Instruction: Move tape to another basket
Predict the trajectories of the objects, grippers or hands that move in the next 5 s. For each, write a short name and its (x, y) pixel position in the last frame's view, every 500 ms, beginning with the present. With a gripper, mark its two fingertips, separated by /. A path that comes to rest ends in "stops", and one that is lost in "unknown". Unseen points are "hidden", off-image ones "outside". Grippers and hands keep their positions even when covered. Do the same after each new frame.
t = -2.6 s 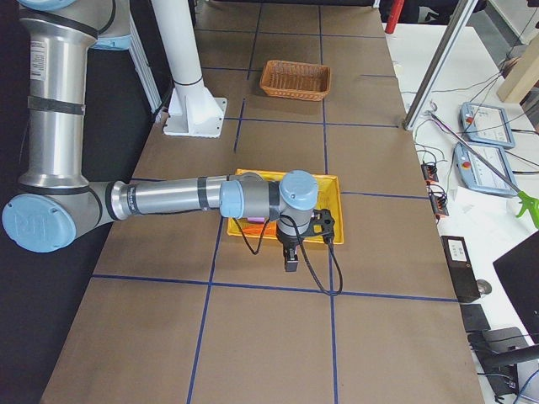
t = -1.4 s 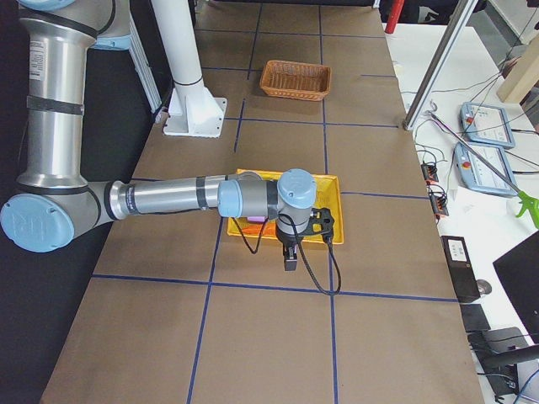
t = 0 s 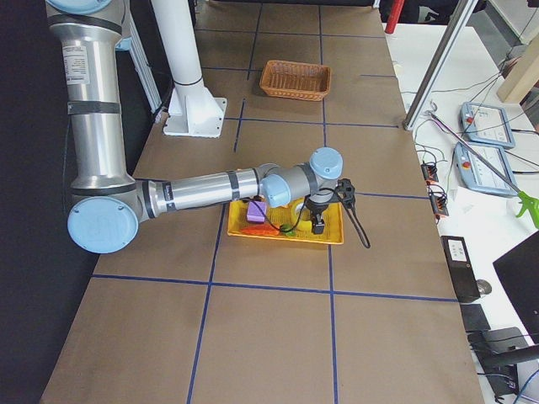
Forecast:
yellow tape roll: (303, 215) (303, 215) (303, 215) (303, 211) (305, 187) (307, 163) (309, 139) (298, 107) (287, 74) (277, 47) (275, 38)
robot's left gripper: outside outside outside outside outside outside outside (314, 23)/(316, 21) (305, 33)/(308, 25) (295, 26)/(298, 8) (281, 20)/outside
robot's right gripper: (308, 208)/(313, 232) (314, 208)/(317, 230) (309, 213)/(311, 234) (306, 217)/(308, 233) (306, 222)/(306, 226) (309, 189)/(310, 194) (305, 142)/(305, 147) (291, 112)/(290, 117) (281, 84)/(280, 89) (275, 58)/(274, 63) (272, 40)/(271, 45)

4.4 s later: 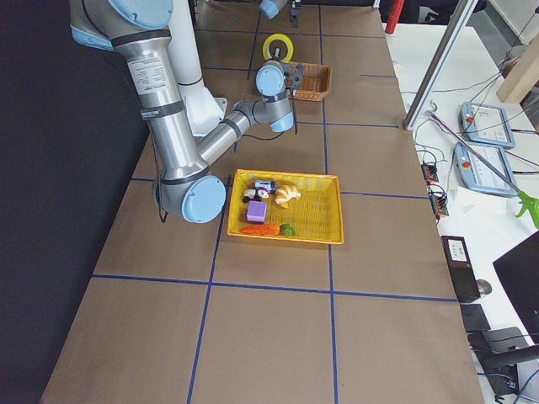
yellow tape roll: (278, 49) (275, 40) (273, 31) (271, 22) (268, 21) (267, 20) (268, 20) (274, 23) (279, 29) (285, 43) (285, 63)
robot's left gripper: (297, 28)/(300, 11) (283, 22)/outside (279, 16)/outside (277, 15)/outside (274, 16)/outside (272, 14)/outside (274, 9)/(274, 8) (276, 7)/(277, 7) (287, 30)/(287, 30) (296, 54)/(296, 54) (290, 70)/(290, 70)
robot's right gripper: (276, 64)/(275, 69) (273, 43)/(271, 47) (271, 35)/(269, 40) (266, 33)/(264, 38) (263, 32)/(261, 37) (263, 32)/(261, 37) (265, 27)/(259, 45) (267, 32)/(259, 55) (285, 60)/(278, 83) (305, 88)/(298, 112) (308, 100)/(301, 124)

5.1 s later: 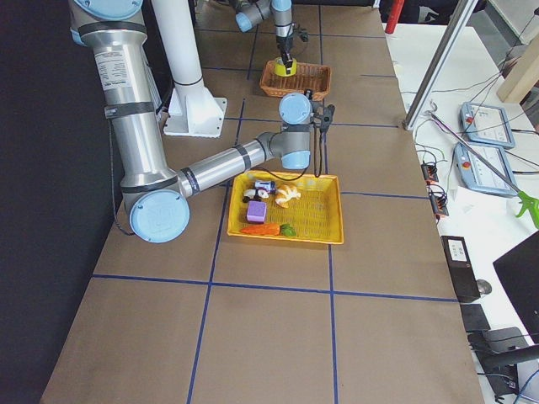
yellow tape roll: (286, 67) (289, 71) (292, 75) (295, 79) stops
robot's left gripper: (288, 73)/(288, 73) (293, 79)/(293, 79) (297, 83)/(297, 83) (298, 85)/(298, 86) (298, 81)/(300, 86) (312, 45)/(314, 54) (328, 0)/(325, 9) outside outside outside outside
robot's right gripper: (309, 101)/(301, 125) (310, 104)/(302, 127) (310, 105)/(302, 128) (311, 107)/(302, 130) (312, 108)/(304, 131) (324, 119)/(316, 143) (331, 151)/(327, 176) (317, 208)/(321, 234) (290, 243)/(297, 273) (279, 246)/(284, 276) (280, 242)/(283, 272)

